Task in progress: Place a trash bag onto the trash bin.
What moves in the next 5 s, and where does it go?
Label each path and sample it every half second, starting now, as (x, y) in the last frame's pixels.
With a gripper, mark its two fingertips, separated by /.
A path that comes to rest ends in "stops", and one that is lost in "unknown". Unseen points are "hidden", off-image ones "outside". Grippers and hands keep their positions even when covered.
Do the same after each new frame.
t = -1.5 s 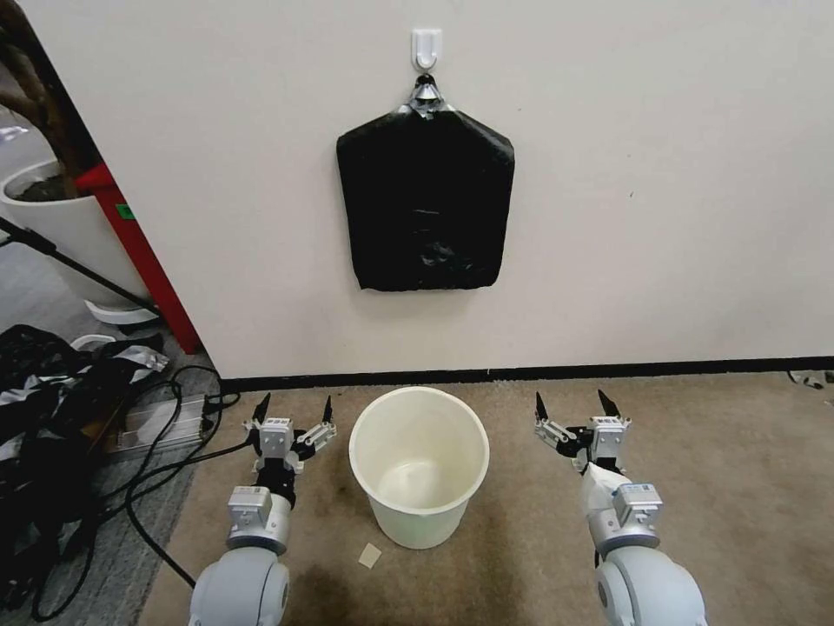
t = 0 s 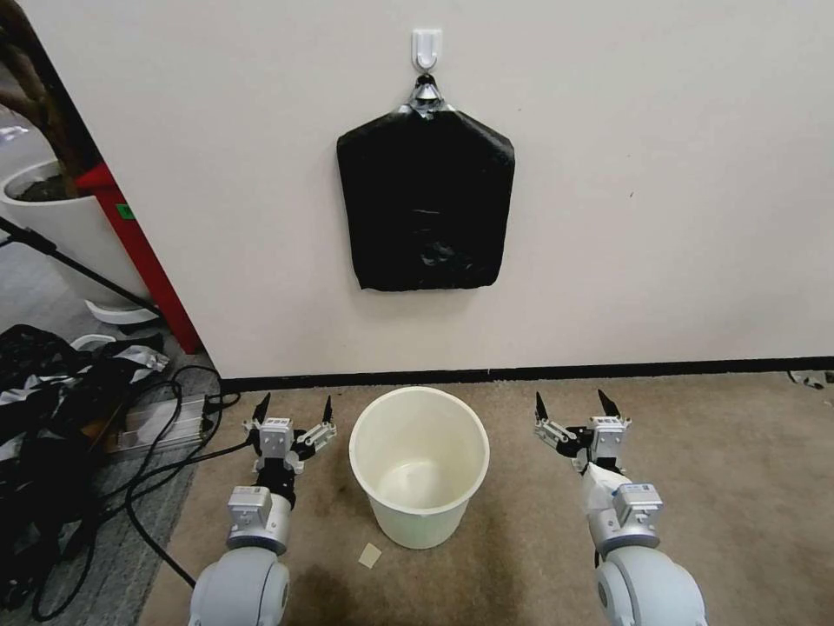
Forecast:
robot's left gripper: (271, 396)/(330, 398) (271, 396)/(330, 398) (265, 378)/(322, 371) (277, 353)/(335, 350) (261, 358)/(323, 351) (230, 377)/(297, 369) (214, 376)/(283, 367) (218, 378)/(286, 369) (215, 382)/(283, 372) stops
robot's right gripper: (599, 392)/(538, 394) (599, 392)/(538, 394) (645, 394)/(579, 384) (638, 375)/(571, 369) (559, 283)/(519, 268) (459, 157)/(427, 138) (439, 113)/(402, 93) (431, 122)/(394, 104) (429, 108)/(390, 91) (430, 94)/(397, 77) (429, 86)/(416, 77)

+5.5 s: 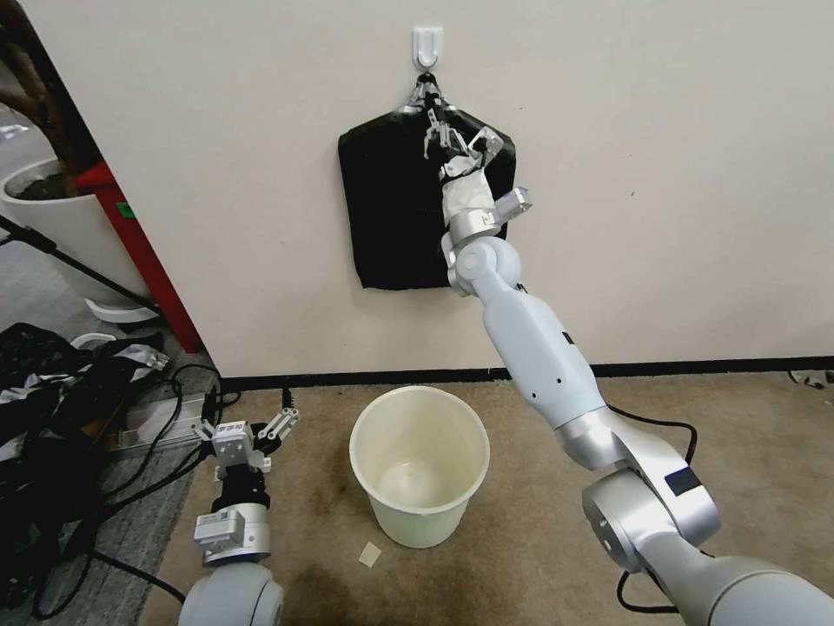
robot's left gripper: (217, 389)/(285, 379) (216, 387)/(284, 378) (224, 358)/(288, 348) (279, 258)/(343, 279) (402, 171)/(448, 231) (391, 197)/(429, 250) (391, 221)/(415, 255) (396, 228)/(401, 233) (407, 202)/(407, 202) (401, 216)/(402, 216) (403, 216)/(404, 216)
robot's right gripper: (429, 91)/(429, 91) (429, 136)/(429, 136) (432, 287)/(432, 287) (440, 307)/(440, 307) (445, 262)/(445, 262) (434, 271)/(434, 271) (428, 266)/(428, 266) (439, 257)/(439, 257) (497, 241)/(477, 245) (546, 207)/(489, 230) (513, 186)/(464, 221)

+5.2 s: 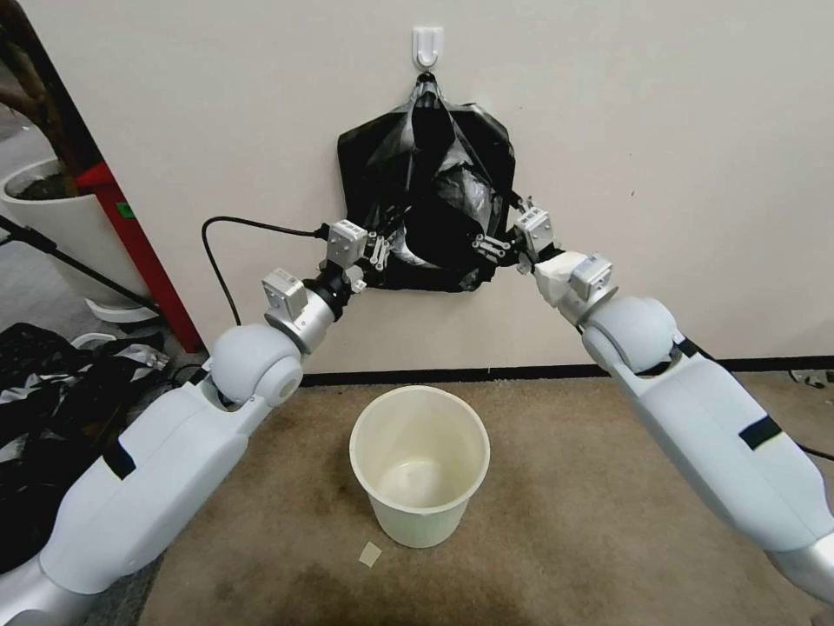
black trash bag: (433, 197) (431, 197) (430, 220) (429, 283) (426, 359) (425, 412) (427, 426) (435, 433) (440, 443) (432, 462) (428, 479)
robot's left gripper: (403, 217)/(403, 217) (395, 215)/(395, 215) (381, 229)/(382, 229) (348, 275)/(348, 275) (368, 312)/(368, 313) (377, 367)/(377, 367) (400, 430)/(400, 431) (394, 461)/(394, 461) (354, 462)/(354, 462) (342, 494)/(342, 494) (338, 488)/(338, 488)
robot's right gripper: (494, 187)/(461, 214) (474, 193)/(468, 198) (497, 236)/(496, 236) (511, 311)/(511, 311) (507, 336)/(507, 336) (508, 369)/(507, 369) (485, 424)/(485, 424) (505, 460)/(505, 460) (520, 476)/(520, 476) (498, 497)/(498, 497) (490, 494)/(490, 494)

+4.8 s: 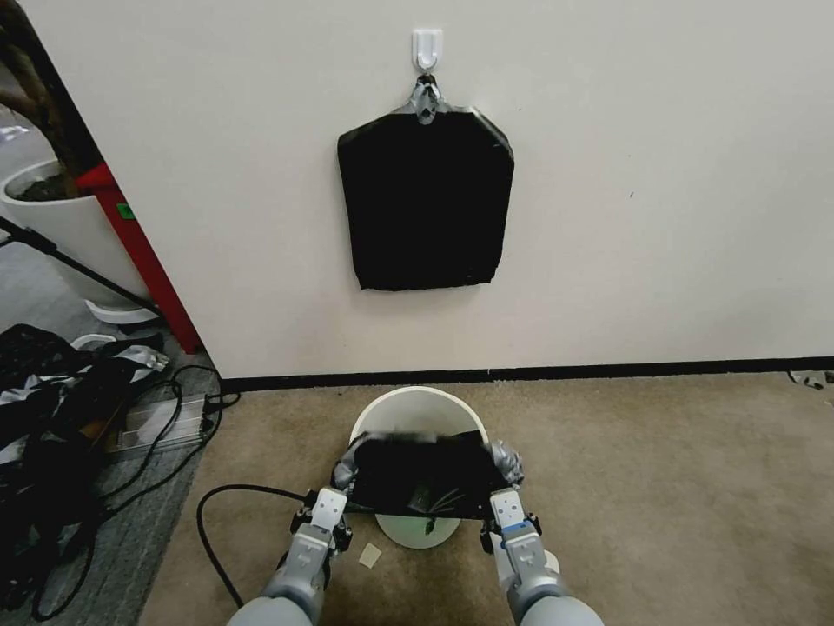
black trash bag: (429, 476) (427, 484) (426, 492) (425, 499) (420, 493) stops
robot's left gripper: (338, 493)/(338, 493) (345, 478)/(346, 478) (337, 491)/(355, 498) (309, 507)/(360, 535) (320, 510)/(380, 540) (375, 528)/(434, 558) (398, 518)/(454, 554) (396, 501)/(451, 530) (394, 496)/(447, 528) (392, 477)/(448, 509) (373, 458)/(435, 497)
robot's right gripper: (493, 495)/(493, 495) (492, 486)/(491, 486) (504, 499)/(485, 505) (538, 514)/(477, 531) (542, 506)/(478, 521) (526, 517)/(465, 526) (533, 515)/(472, 521) (517, 527)/(457, 530) (507, 517)/(449, 513) (535, 457)/(473, 452) (510, 391)/(457, 397)

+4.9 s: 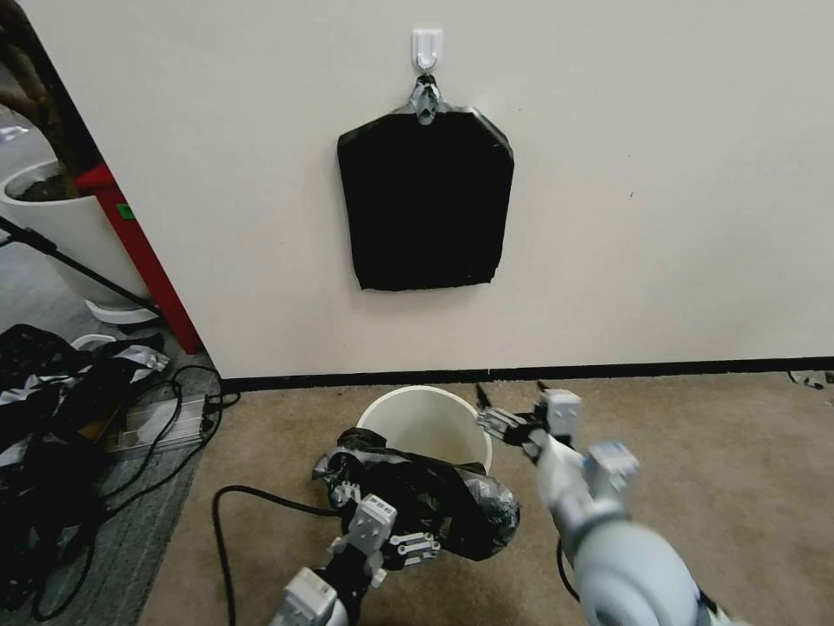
black trash bag: (417, 496) (413, 482) (408, 468) (417, 450) (431, 443) (434, 445) (435, 446) (436, 444) (437, 444) (437, 442) (439, 434)
white trash bin: (421, 466) (425, 457) (428, 448) (446, 444) (465, 443) (470, 443) (470, 443) (470, 443) (470, 443) (469, 445) (458, 458)
robot's left gripper: (382, 467)/(442, 504) (358, 441)/(423, 477) (358, 437)/(422, 469) (352, 430)/(415, 458) (326, 418)/(384, 436) (279, 412)/(334, 420) (289, 409)/(340, 408) (341, 414)/(386, 411) (392, 424)/(436, 421) (410, 438)/(444, 436) (404, 441)/(417, 441)
robot's right gripper: (534, 385)/(475, 387) (498, 388)/(457, 399) (478, 408)/(464, 412) (514, 425)/(511, 423) (532, 434)/(525, 429) (503, 396)/(462, 390) (466, 410)/(422, 424) (460, 417)/(447, 419) (456, 419)/(455, 419) (464, 404)/(464, 404) (473, 404)/(473, 404)

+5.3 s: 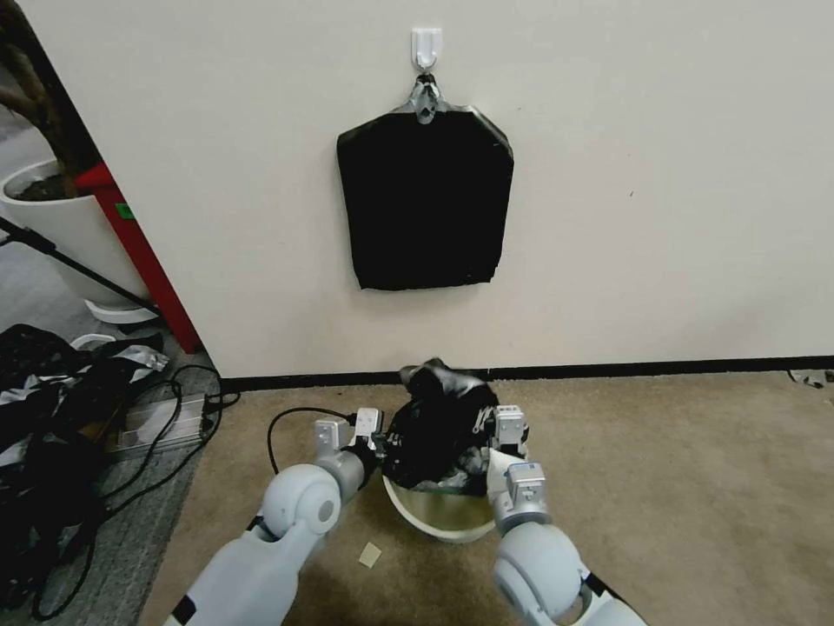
black trash bag: (440, 429) (443, 419) (444, 409) (435, 402) (430, 393) (431, 382) (429, 381) (432, 385) (444, 376) (441, 386) (438, 396)
white trash bin: (450, 467) (442, 439) (435, 415) (430, 406) (426, 396) (426, 386) (427, 385) (434, 383) (444, 376) (441, 386) (438, 396)
robot's left gripper: (404, 427)/(406, 427) (400, 395)/(402, 396) (387, 368)/(389, 368) (372, 366)/(373, 366) (377, 362)/(378, 362) (373, 356)/(374, 356) (372, 356)/(374, 356) (384, 355)/(385, 354) (384, 352)/(385, 352) (372, 351)/(374, 351) (383, 364)/(384, 364)
robot's right gripper: (489, 381)/(488, 381) (514, 403)/(513, 403) (474, 477)/(473, 477) (492, 465)/(470, 468) (457, 443)/(409, 484) (470, 424)/(437, 452) (438, 443)/(431, 449) (392, 481)/(392, 481) (455, 462)/(453, 464) (420, 529)/(416, 573) (434, 373)/(410, 386)

